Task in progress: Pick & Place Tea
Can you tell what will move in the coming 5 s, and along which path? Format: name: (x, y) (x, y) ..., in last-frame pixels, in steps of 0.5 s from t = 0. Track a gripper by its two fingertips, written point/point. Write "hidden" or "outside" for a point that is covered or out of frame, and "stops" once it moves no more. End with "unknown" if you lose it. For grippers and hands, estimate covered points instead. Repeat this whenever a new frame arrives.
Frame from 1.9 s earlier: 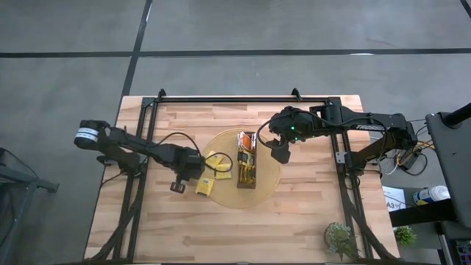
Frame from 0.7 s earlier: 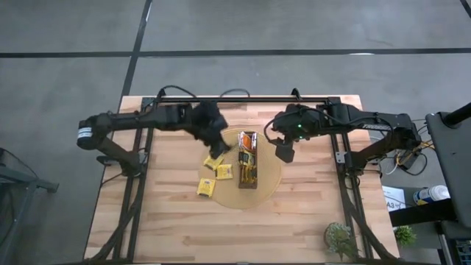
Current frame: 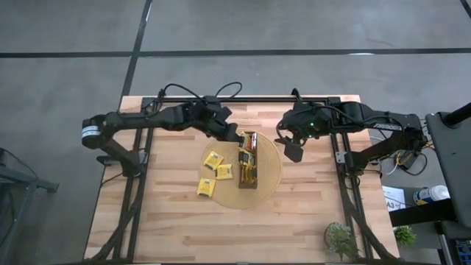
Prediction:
yellow tea packet: (242, 140) (243, 146) (245, 151) (247, 155) stops
robot's left gripper: (242, 138)/(242, 138) (242, 145)/(242, 145) (243, 151)/(243, 151) (247, 153)/(247, 153) (245, 152)/(245, 152) (248, 153)/(248, 153) (246, 152)/(247, 152) (245, 154)/(249, 152) (247, 155)/(247, 155) (246, 156)/(246, 156) (245, 151)/(245, 151)

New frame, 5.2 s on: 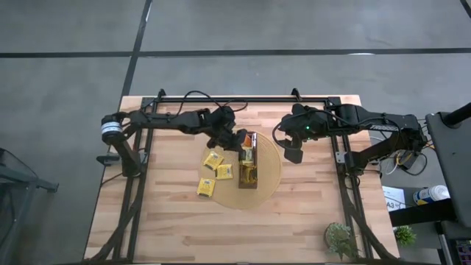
robot's left gripper: (243, 150)/(243, 150) (242, 152)/(242, 152) (241, 150)/(241, 150) (242, 152)/(242, 152) (243, 154)/(244, 154) (248, 149)/(250, 149) (243, 148)/(245, 149) (235, 153)/(235, 153) (234, 153)/(234, 153) (240, 153)/(240, 153) (248, 157)/(248, 157)
robot's right gripper: (277, 142)/(279, 131) (277, 139)/(279, 128) (276, 137)/(278, 126) (276, 136)/(279, 124) (276, 136)/(279, 124) (276, 136)/(279, 124) (276, 136)/(279, 125) (276, 136)/(279, 125) (276, 135)/(279, 124) (283, 134)/(287, 123) (294, 124)/(299, 113)

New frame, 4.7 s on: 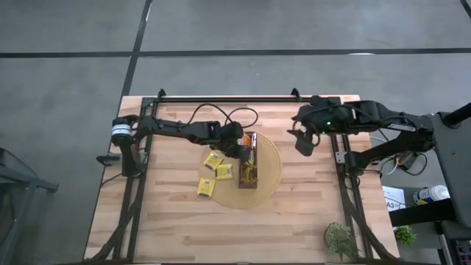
robot's left gripper: (244, 155)/(244, 155) (251, 158)/(251, 158) (250, 155)/(250, 155) (228, 148)/(228, 148) (219, 151)/(223, 156) (215, 155)/(215, 167) (208, 159)/(204, 170) (211, 160)/(206, 170) (211, 164)/(207, 169) (209, 162)/(209, 162) (210, 160)/(210, 161)
robot's right gripper: (287, 131)/(291, 120) (297, 122)/(302, 112) (297, 122)/(301, 112) (295, 123)/(300, 112) (290, 126)/(295, 115) (294, 134)/(299, 123) stops

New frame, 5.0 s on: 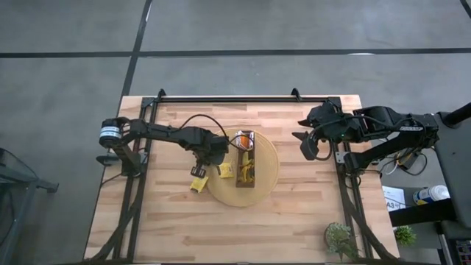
yellow tea packet: hidden hidden hidden (219, 165) (219, 163) (227, 157) (242, 149) (244, 149) (247, 151) hidden hidden
robot's left gripper: (210, 160)/(210, 161) (212, 163)/(211, 164) (212, 165)/(211, 165) (212, 165)/(211, 169) (209, 167)/(209, 167) (221, 159)/(221, 159) (241, 149)/(241, 149) (243, 146)/(243, 146) (244, 149)/(244, 149) stops

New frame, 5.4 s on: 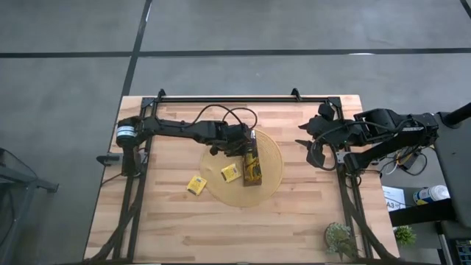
robot's left gripper: (243, 153)/(246, 153) (253, 149)/(258, 148) (245, 151)/(247, 151) (241, 154)/(241, 154) (247, 154)/(247, 154) (242, 155)/(242, 155) (234, 165)/(234, 167) (230, 170)/(224, 178) (230, 172)/(223, 178) (229, 173)/(222, 179) (226, 176)/(225, 176)

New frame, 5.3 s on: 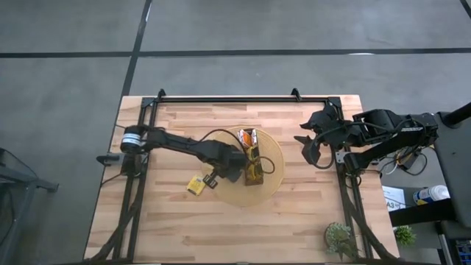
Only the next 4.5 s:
yellow tea packet: hidden (246, 158) (252, 146) (252, 146) (252, 147) stops
robot's left gripper: (227, 172)/(227, 172) (240, 163)/(240, 163) (257, 143)/(257, 143) (259, 145)/(259, 145) (249, 146)/(249, 146) (251, 150)/(251, 150) stops

